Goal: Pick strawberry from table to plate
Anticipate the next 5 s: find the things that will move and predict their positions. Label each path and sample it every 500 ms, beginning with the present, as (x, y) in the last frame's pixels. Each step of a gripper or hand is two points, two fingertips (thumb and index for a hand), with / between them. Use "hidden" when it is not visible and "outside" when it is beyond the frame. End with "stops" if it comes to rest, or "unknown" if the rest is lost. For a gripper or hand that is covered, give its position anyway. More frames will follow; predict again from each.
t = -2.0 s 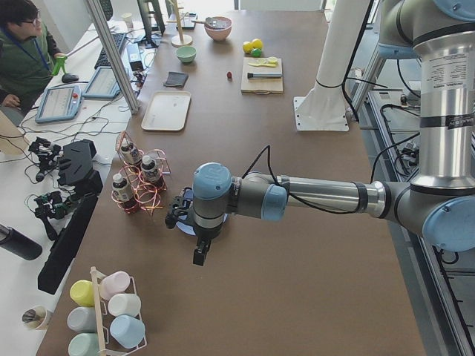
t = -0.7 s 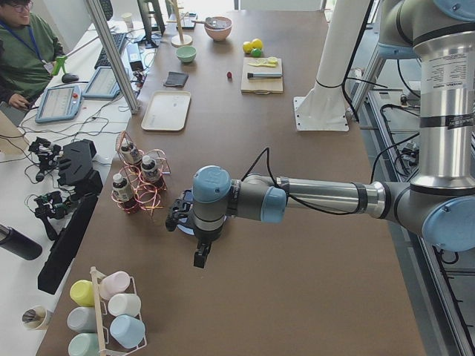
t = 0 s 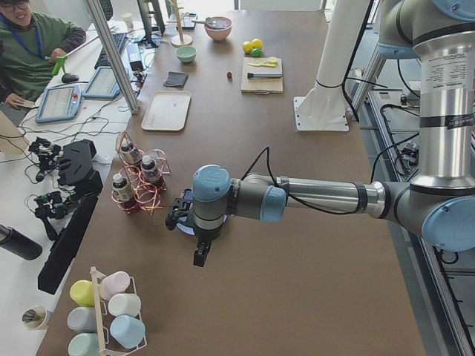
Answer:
human hand on the left: (24, 99)/(24, 105) (28, 100)/(29, 106) (33, 101)/(34, 107) stops

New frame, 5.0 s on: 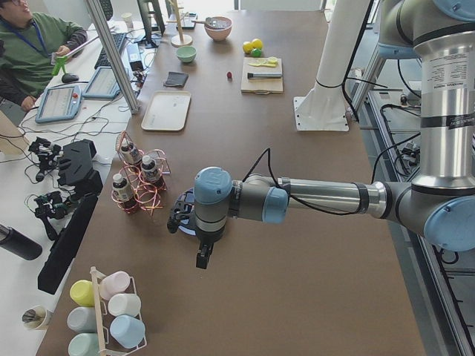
blue plate: (201, 211) (201, 211) (201, 211) (201, 211) (201, 211) (201, 211) (201, 211) (201, 211) (201, 211) (206, 210) (215, 201)
robot's left gripper: (204, 264)/(212, 237) (203, 264)/(212, 237) (197, 257)/(207, 232) (183, 247)/(195, 222) (171, 243)/(183, 219) (176, 238)/(187, 215) (188, 240)/(197, 219) (195, 241)/(203, 220) (199, 243)/(207, 224) (201, 243)/(207, 228) (203, 234)/(204, 232)
robot's right gripper: outside outside outside outside (232, 3)/outside (227, 9)/(229, 4) (225, 16)/(227, 12) stops

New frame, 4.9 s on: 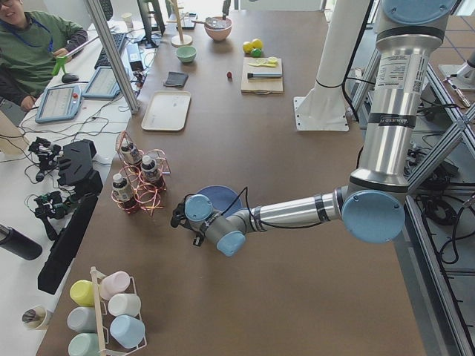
blue plate: (215, 208) (215, 179) (215, 149) (218, 130) (224, 121) (230, 111) (234, 107) (235, 109) stops
robot's left gripper: (204, 236)/(205, 234) (199, 217)/(199, 216) (198, 175)/(198, 174) (214, 143)/(214, 142) (225, 121)/(225, 121) (233, 121)/(233, 120) (235, 122)/(235, 121) (233, 125)/(233, 118) (232, 127)/(232, 111) stops
robot's right gripper: (224, 19)/(227, 15) (223, 19)/(226, 15) (221, 22)/(223, 18) (218, 34)/(220, 29) (218, 41)/(220, 36) (222, 53)/(224, 46) (226, 61)/(228, 55) (226, 70)/(229, 63) (225, 75)/(227, 67) (226, 76)/(228, 68) (227, 77)/(230, 70)

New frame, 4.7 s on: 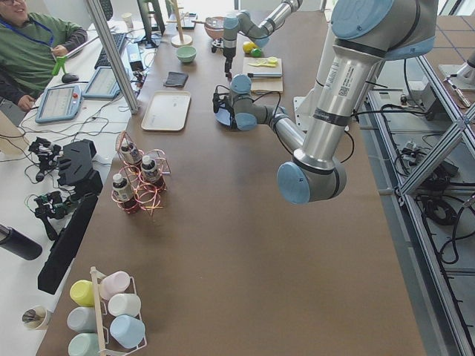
red strawberry: (229, 76) (228, 73) (227, 71) (229, 74) (233, 79) (235, 88) (235, 98) (236, 106) (237, 109) stops
robot's left gripper: (231, 128)/(231, 112) (232, 129)/(232, 113) (232, 128)/(232, 112) (228, 135)/(229, 118) (212, 158)/(220, 142) (205, 187)/(215, 170) (197, 217)/(207, 197) (196, 230)/(206, 208) (196, 234)/(205, 213) stops
robot's right gripper: (226, 77)/(229, 69) (228, 78)/(230, 73) (226, 74)/(227, 71) (225, 69)/(226, 66) (232, 80)/(233, 78) (240, 92)/(241, 89) (239, 102)/(239, 99) (234, 109)/(235, 106) (234, 111)/(235, 108) (237, 113)/(238, 110) (236, 115)/(238, 106)

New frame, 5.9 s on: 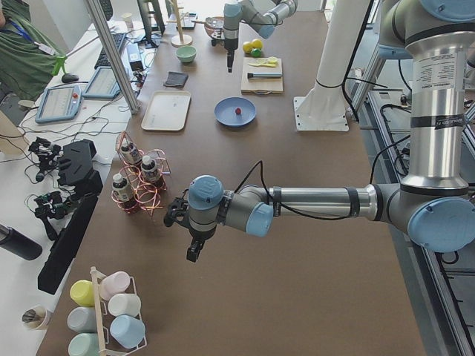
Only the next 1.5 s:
robot's right gripper: (229, 72)/(230, 64) (229, 41)/(228, 34) (228, 17)/(226, 10) (233, 3)/outside

